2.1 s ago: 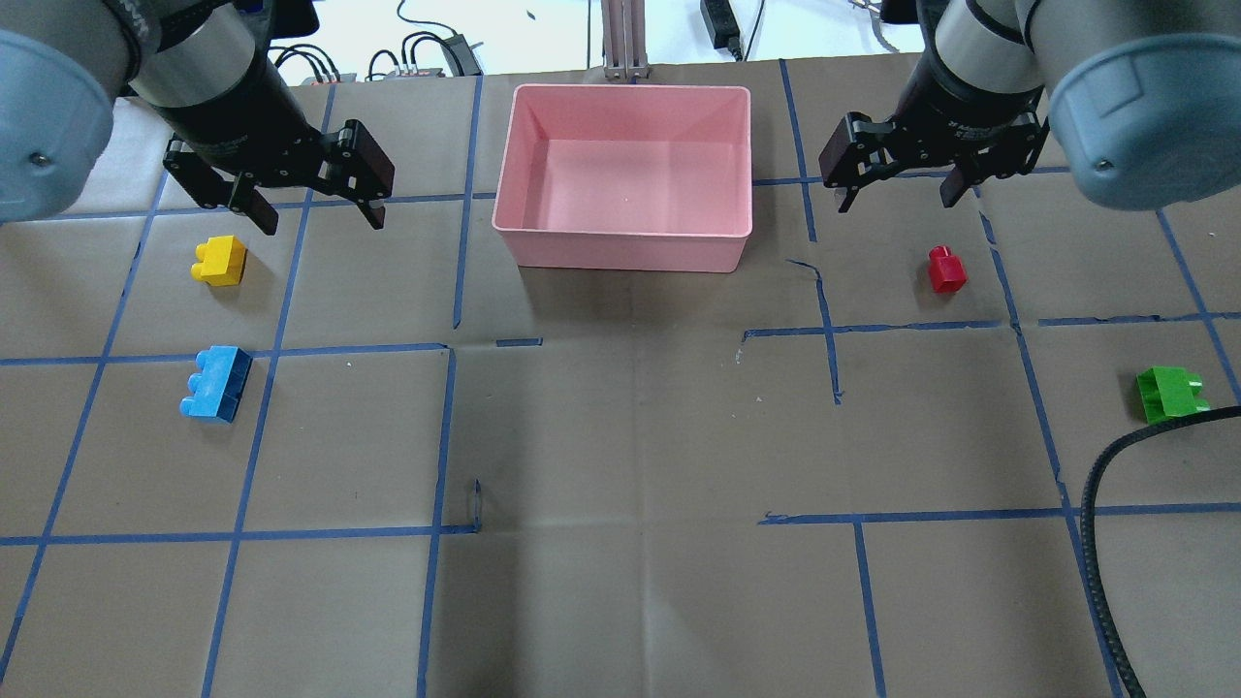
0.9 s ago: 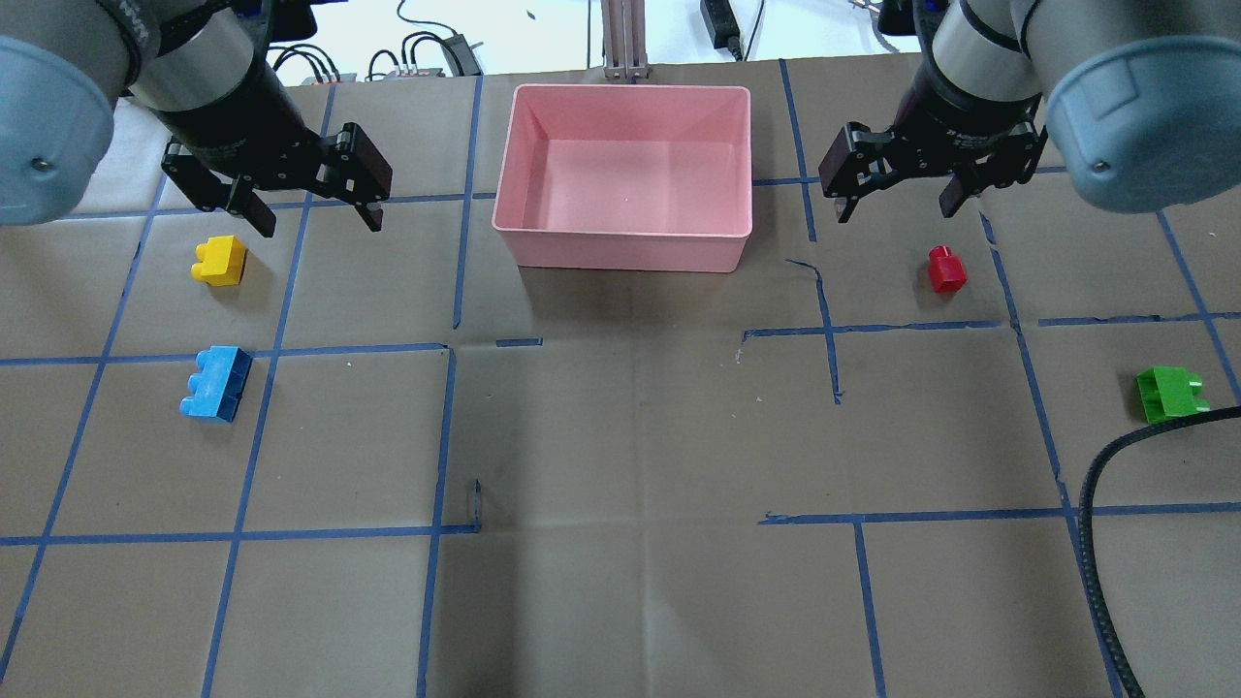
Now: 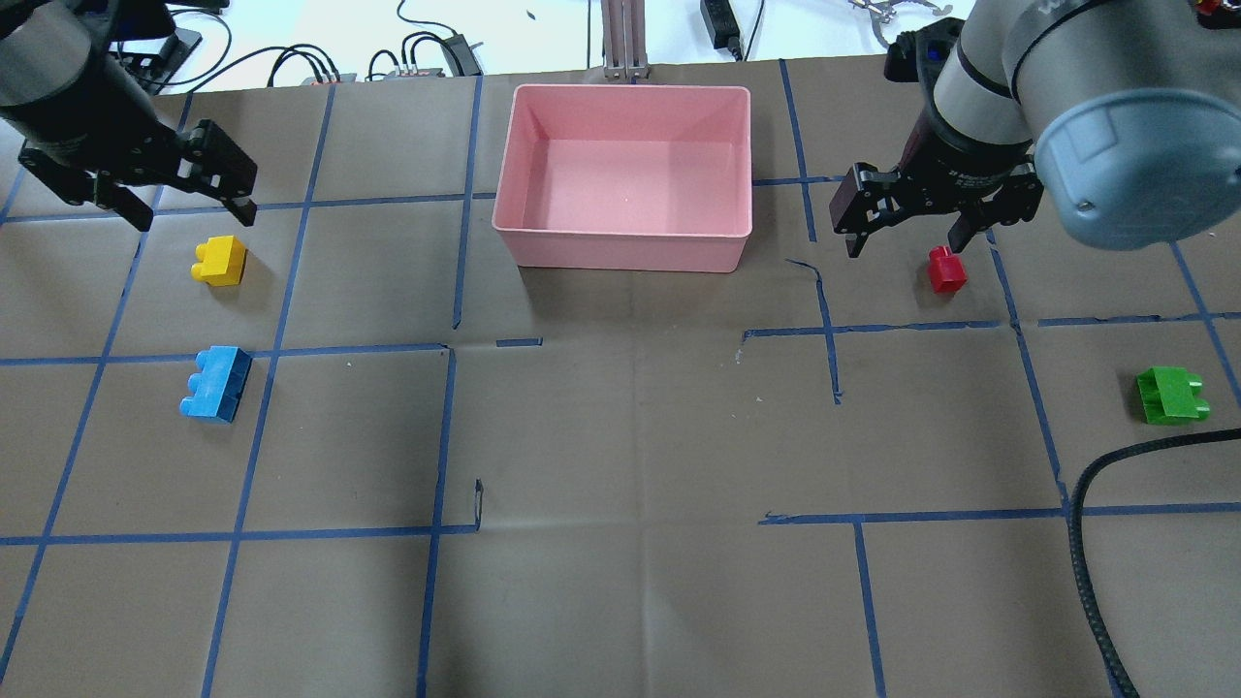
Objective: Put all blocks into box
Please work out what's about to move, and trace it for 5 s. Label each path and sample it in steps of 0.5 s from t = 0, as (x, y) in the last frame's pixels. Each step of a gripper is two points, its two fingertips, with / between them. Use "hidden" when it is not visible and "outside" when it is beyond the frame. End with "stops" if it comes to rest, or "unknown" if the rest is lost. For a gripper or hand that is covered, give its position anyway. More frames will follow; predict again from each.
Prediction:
blue block: (215, 384) (215, 384) (215, 384) (215, 384) (215, 384) (215, 384) (215, 384) (215, 384) (217, 379) (221, 365) (205, 311)
robot's left gripper: (160, 226)/(255, 220) (26, 280)/(110, 282) (37, 321)/(110, 325) (121, 345)/(190, 348) (159, 347)/(224, 351) (180, 348)/(241, 352) (191, 360)/(250, 363) (193, 368)/(251, 370) (205, 381)/(251, 382) (218, 371)/(230, 372) (203, 326)/(209, 327)
robot's right gripper: (857, 249)/(951, 246) (962, 242)/(1056, 227) (1090, 249)/(1179, 228) (1166, 304)/outside (1197, 326)/outside (1195, 341)/outside (1184, 360)/outside (1164, 371)/(1237, 374) (1155, 375)/(1230, 378) (1146, 381)/(1218, 384) (1143, 383)/(1215, 385)

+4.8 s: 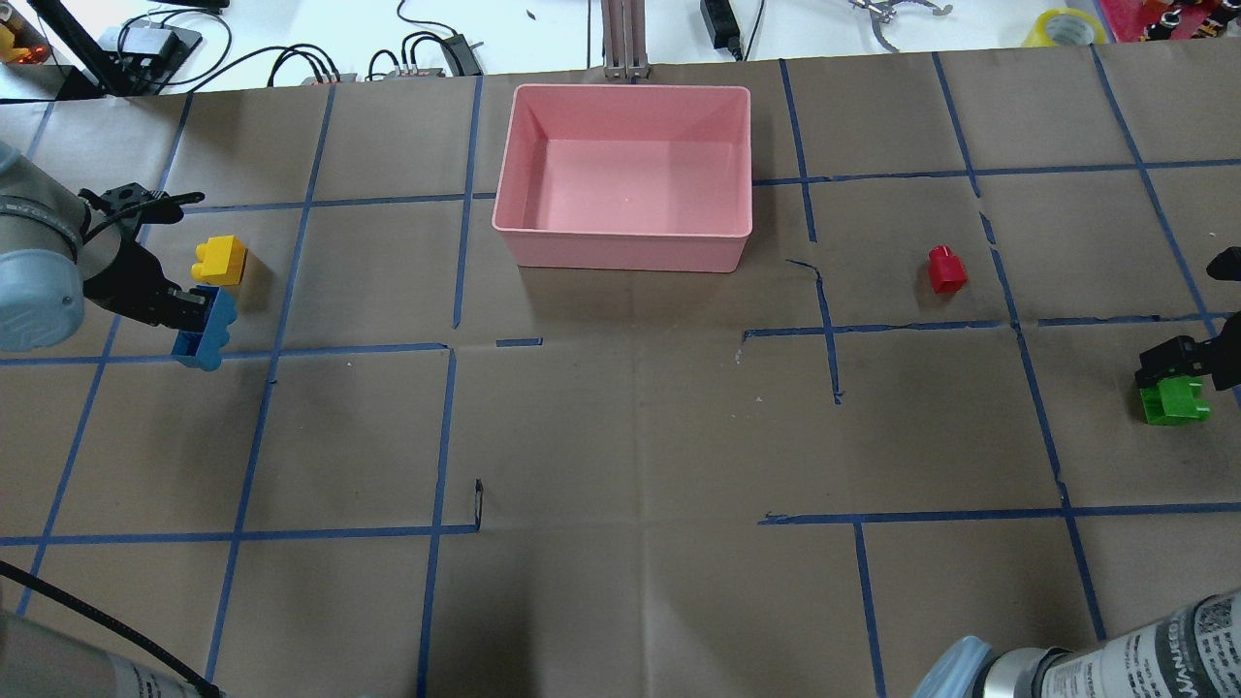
blue block: (204, 328) (209, 273) (265, 189) (418, 157) (578, 179) (605, 198) (602, 208) stops
green block: (1171, 396) (1171, 396) (1171, 396) (1178, 393) (1204, 366) (1224, 285) (1160, 172) (1009, 107) (774, 93) (718, 141) (662, 190)
robot's left gripper: (207, 338)/(212, 338) (202, 298)/(207, 298) (278, 168)/(284, 168) (437, 151)/(444, 150) (567, 172)/(573, 171) (585, 175)/(599, 172) (547, 156)/(609, 142) (419, 122)/(493, 112) (262, 124)/(336, 125) (166, 157)/(237, 157) (149, 202)/(211, 205)
robot's right gripper: (1143, 381)/(1216, 384) (1138, 391)/(1210, 394) (1138, 394)/(1206, 396) (1148, 395)/(1196, 396) (1177, 367)/(1226, 367) (1202, 265)/outside (1143, 164)/(1193, 149) (965, 107)/(1009, 96) (748, 87)/(787, 86) (643, 95)/(681, 93) (631, 104)/(688, 100)

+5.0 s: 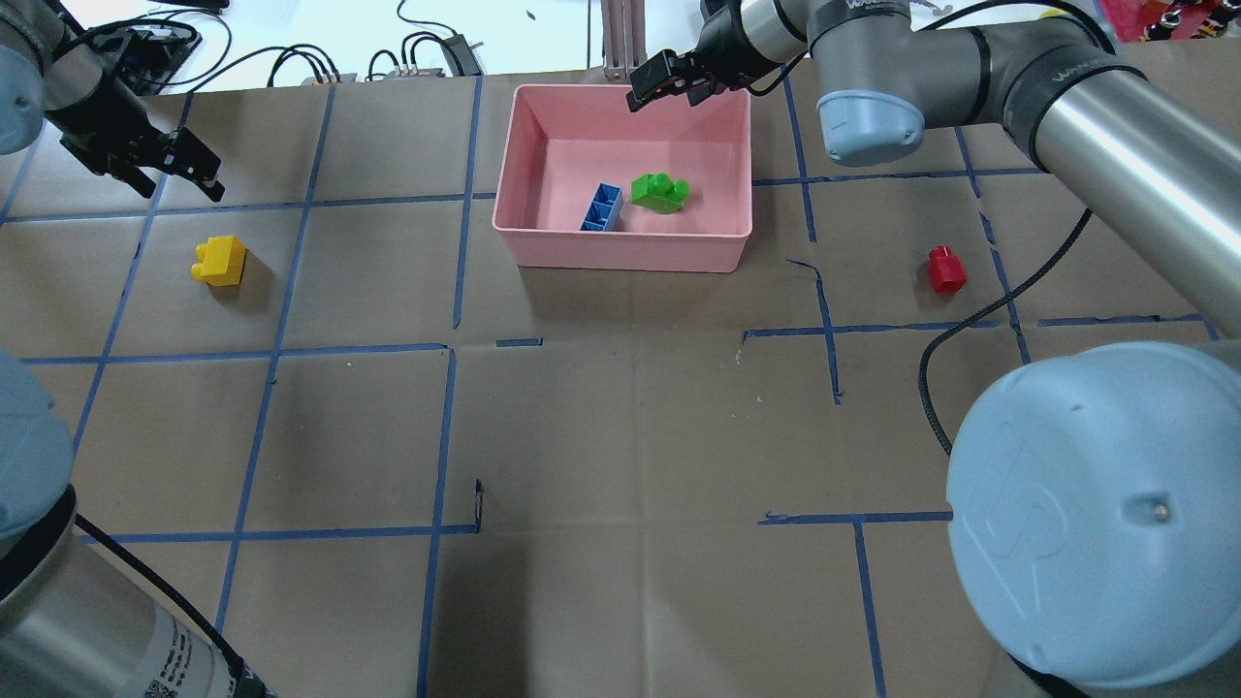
yellow block: (219, 262) (219, 262) (219, 262) (219, 262) (219, 262) (219, 262) (212, 257) (214, 217) (323, 187) (473, 163) (545, 159)
red block: (946, 269) (946, 269) (946, 269) (946, 269) (946, 269) (946, 269) (946, 269) (946, 269) (948, 267) (949, 265) (965, 237)
robot's left gripper: (149, 204)/(211, 207) (160, 228)/(218, 229) (179, 247)/(236, 244) (191, 258)/(246, 254) (190, 259)/(244, 255) (201, 262)/(237, 259) (198, 260)/(235, 258) (185, 225)/(226, 222) (287, 156)/(333, 149) (456, 155)/(502, 142) (523, 167)/(566, 152)
robot's right gripper: (632, 105)/(688, 100) (670, 112)/(730, 108) (818, 161)/(890, 150) (917, 189)/(987, 178) (935, 234)/(1003, 230) (921, 274)/(987, 274) (916, 285)/(979, 279) (918, 286)/(979, 279) (922, 288)/(976, 281) (934, 286)/(958, 283) (950, 249)/(976, 246)

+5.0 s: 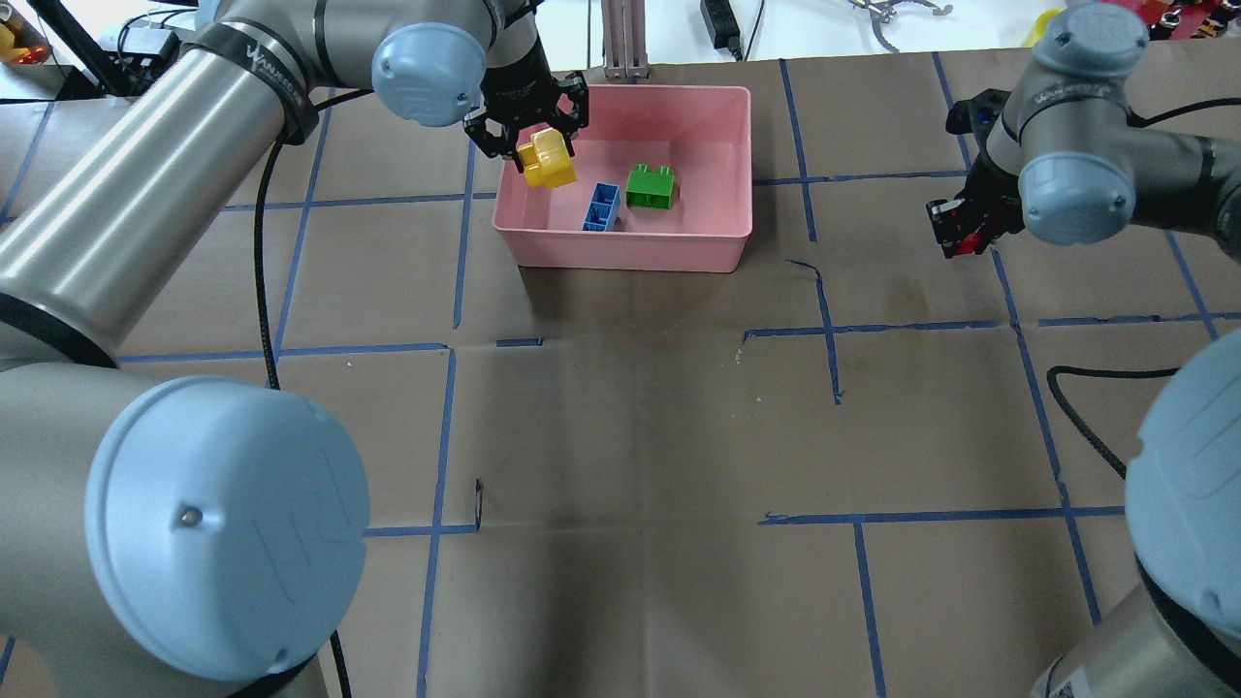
yellow block: (547, 159) (562, 186) (568, 196) stops
red block: (966, 235) (933, 167) (809, 124) (703, 120) (653, 133) (608, 147) (599, 159) stops
robot's left gripper: (524, 167)/(567, 153) (523, 164)/(584, 141) (459, 138)/(531, 119) (320, 160)/(406, 159) (261, 209)/(348, 217) (255, 201)/(343, 209) (231, 212)/(324, 223) (222, 219)/(315, 232) (232, 220)/(323, 230) (245, 222)/(336, 230) (294, 244)/(390, 254)
robot's right gripper: (951, 247)/(977, 244) (924, 173)/(952, 173) (791, 137)/(819, 141) (639, 111)/(665, 117) (586, 115)/(624, 123) (579, 117)/(647, 131) (653, 157)/(729, 159) (738, 194)/(829, 183) (786, 265)/(889, 249) (856, 307)/(963, 294) (856, 325)/(961, 313)

